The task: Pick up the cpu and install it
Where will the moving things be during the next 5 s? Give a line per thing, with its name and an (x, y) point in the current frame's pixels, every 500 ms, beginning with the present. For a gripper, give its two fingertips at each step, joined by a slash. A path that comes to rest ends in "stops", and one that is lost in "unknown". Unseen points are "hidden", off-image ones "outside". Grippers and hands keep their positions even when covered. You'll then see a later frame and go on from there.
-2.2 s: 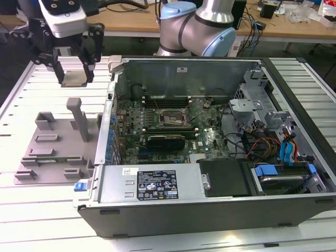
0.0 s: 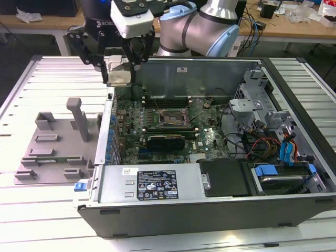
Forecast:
square silver CPU: (119, 78) (129, 78) (139, 78) (148, 78) (158, 78) (166, 78) (174, 78) (180, 77) (182, 76) (186, 77) (190, 80)
gripper: (134, 86)/(112, 87) (144, 86)/(122, 87) (152, 86)/(130, 87) (162, 85)/(140, 86) (169, 85)/(148, 86) (179, 85)/(157, 86) (186, 85)/(164, 86) (189, 84)/(168, 85) (191, 83)/(170, 84) (196, 83)/(176, 84) (198, 86)/(179, 87)

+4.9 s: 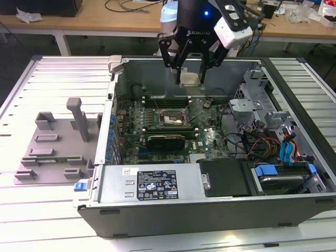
square silver CPU: (190, 79) (190, 84) (189, 88) (189, 89) (189, 90) (188, 91) (187, 92) (186, 94) (184, 96) stops
gripper: (198, 86)/(178, 87) (199, 89)/(179, 90) (197, 93)/(179, 94) (196, 96)/(178, 97) (196, 96)/(178, 97) (196, 96)/(178, 97) (196, 96)/(178, 97) (192, 98)/(174, 99) (192, 99)/(174, 100) stops

